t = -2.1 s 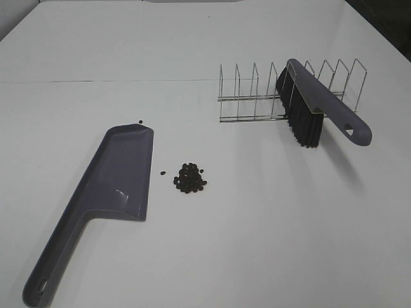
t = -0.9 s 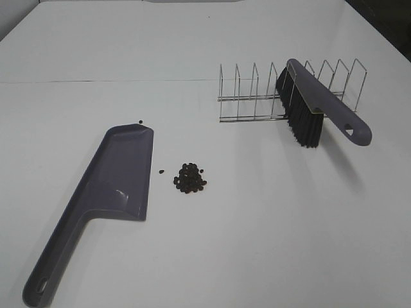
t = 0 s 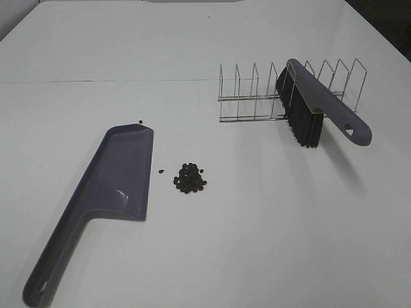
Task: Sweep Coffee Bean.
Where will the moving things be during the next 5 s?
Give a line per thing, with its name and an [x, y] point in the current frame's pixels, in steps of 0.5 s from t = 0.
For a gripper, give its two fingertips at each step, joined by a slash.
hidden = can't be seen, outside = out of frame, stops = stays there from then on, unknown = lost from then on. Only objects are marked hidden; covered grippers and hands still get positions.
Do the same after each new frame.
left gripper: outside outside outside outside outside outside [0, 207]/[39, 212] [11, 235]/[84, 243] [18, 234]/[85, 241] [40, 234]/[93, 239] [54, 234]/[81, 238]

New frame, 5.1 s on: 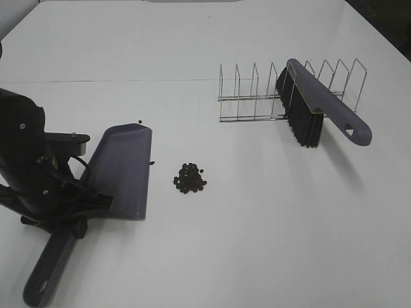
gray dustpan: [99, 195] [97, 197] [94, 200] [90, 200] stops
gray hand brush with black bristles: [317, 104] [317, 104] [317, 104] [317, 104] [317, 104] [317, 104] [317, 104] [317, 104] [317, 104] [315, 102] [327, 91]
left gripper: [55, 234]/[79, 238] [53, 236]/[77, 240] [48, 238]/[73, 243] [42, 237]/[67, 242] stops
right gripper: outside outside outside outside outside [342, 71]/[387, 74] [331, 79]/[374, 81] [310, 93]/[348, 94] [293, 108]/[326, 106] [299, 112]/[320, 110] [310, 100]/[331, 98]

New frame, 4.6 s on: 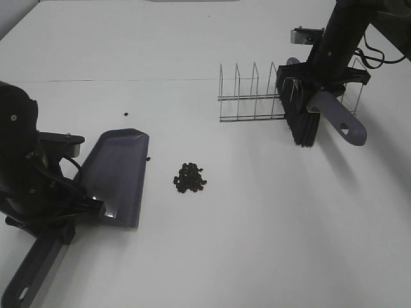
gray dustpan: [89, 202] [87, 200] [91, 197] [103, 194] [109, 191] stops
gray hand brush with black bristles: [315, 102] [330, 88] [350, 94] [343, 110] [310, 138] [261, 173] [194, 186] [159, 175] [196, 157] [250, 145] [260, 158]
pile of dark coffee beans: [189, 178] [189, 178] [189, 178] [189, 178] [189, 178] [189, 179] [188, 179] hidden [128, 186] stops
left gripper: [40, 239]/[66, 244] [40, 237]/[66, 241] [44, 234]/[70, 239] [56, 227]/[79, 234] [63, 221]/[85, 229] stops
right gripper: [300, 112]/[319, 110] [313, 97]/[334, 95] [334, 105]/[357, 101] [326, 118]/[351, 114] [293, 144]/[316, 139] [244, 179]/[265, 173] [178, 189]/[200, 188] [144, 177]/[167, 179] [180, 162]/[204, 160] [233, 153]/[256, 147] [244, 167]/[264, 160]

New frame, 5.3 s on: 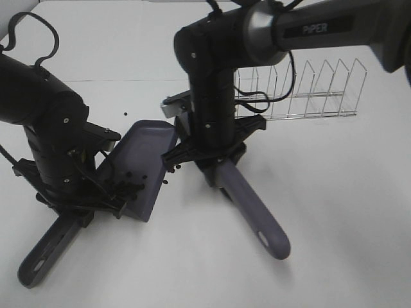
gray hand brush with black bristles: [226, 176] [169, 162] [196, 108] [254, 101] [263, 113] [254, 146] [231, 170] [184, 177] [191, 151] [229, 112] [264, 89]
right gripper: [211, 186]/[231, 179] [156, 177]/[177, 170] [183, 121]/[205, 114] [240, 114]/[262, 108] [249, 125]/[270, 119] [240, 156]/[260, 149] [216, 179]/[236, 171] [170, 188]/[191, 180] [176, 163]/[198, 156] [210, 123]/[235, 116] [243, 100]/[269, 94]

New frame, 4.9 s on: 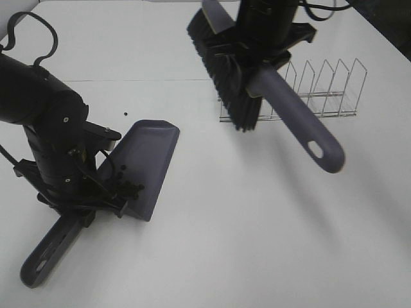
gray dustpan: [110, 189] [111, 189] [111, 189] [112, 189] [112, 189] [112, 189] [112, 190] [112, 191] [112, 191] [116, 191] [127, 177]
gray hand brush with black bristles: [256, 83] [284, 105] [312, 126] [338, 145] [342, 139] [333, 117] [323, 109] [316, 106] stops
pile of dark coffee beans: [125, 188] [125, 188] [126, 188] [126, 188] [126, 189] [127, 189] [127, 189] [127, 190] [127, 191] [129, 190] [135, 177]
left gripper: [64, 219]/[86, 227] [65, 219]/[86, 227] [65, 219]/[87, 227] [66, 219]/[87, 227] [66, 219]/[87, 227] [66, 220]/[87, 227] [66, 220]/[87, 228] [66, 221]/[87, 229] [66, 222]/[88, 230] [71, 224]/[93, 231] [85, 210]/[107, 215]
right gripper: [236, 94]/[261, 88] [264, 116]/[289, 110] [293, 138]/[316, 133] [319, 157]/[341, 153] [324, 151]/[346, 147] [315, 129]/[336, 126] [306, 121]/[326, 118] [298, 116]/[321, 114] [290, 110]/[326, 109] [289, 86]/[328, 87] [292, 71]/[333, 72]

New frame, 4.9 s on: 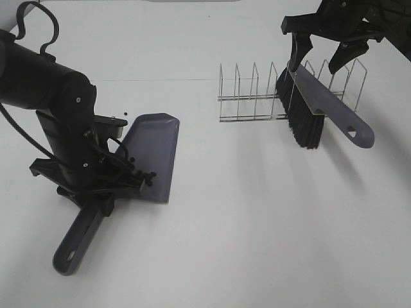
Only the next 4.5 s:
left gripper: [85, 210]/[107, 216] [89, 205]/[112, 210] [50, 167]/[71, 172] [8, 127]/[27, 131] outside outside outside outside outside outside
right gripper: [292, 71]/[333, 73] [292, 69]/[333, 71] [317, 58]/[360, 60] [343, 47]/[389, 50] outside outside outside outside outside outside

